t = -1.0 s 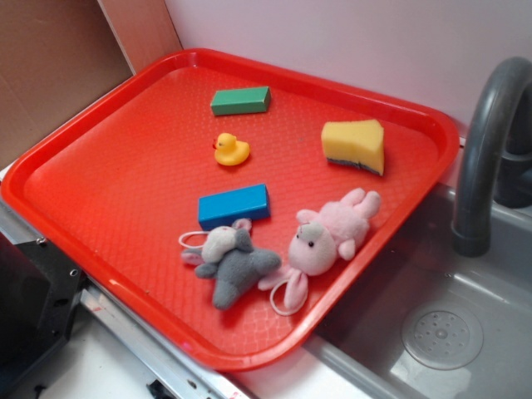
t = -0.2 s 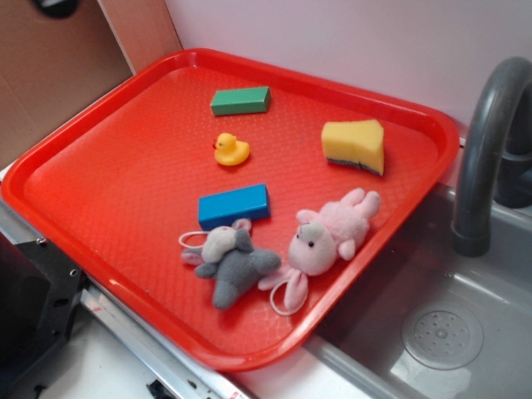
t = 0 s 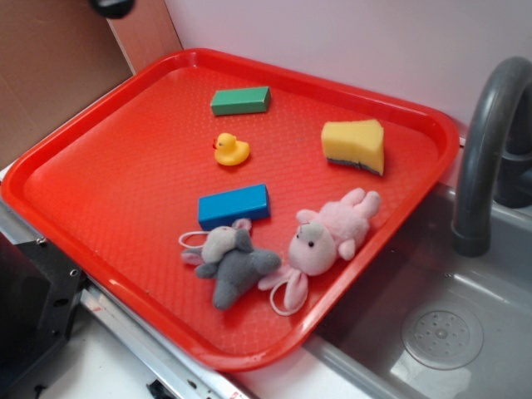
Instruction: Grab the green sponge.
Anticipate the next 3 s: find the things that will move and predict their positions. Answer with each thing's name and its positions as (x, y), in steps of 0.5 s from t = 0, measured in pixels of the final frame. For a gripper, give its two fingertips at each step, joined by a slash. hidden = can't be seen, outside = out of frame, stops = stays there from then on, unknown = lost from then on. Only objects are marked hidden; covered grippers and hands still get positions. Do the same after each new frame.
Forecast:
yellow sponge with dark green pad: (353, 146) (353, 146) (353, 146) (351, 148) (341, 155) (256, 77) (141, 2)
robot's right gripper: outside (280, 9)/(280, 67) (333, 76)/(324, 131) (363, 123)/(347, 173) (352, 139)/(343, 174) (271, 70)/(281, 101) outside/(180, 2)

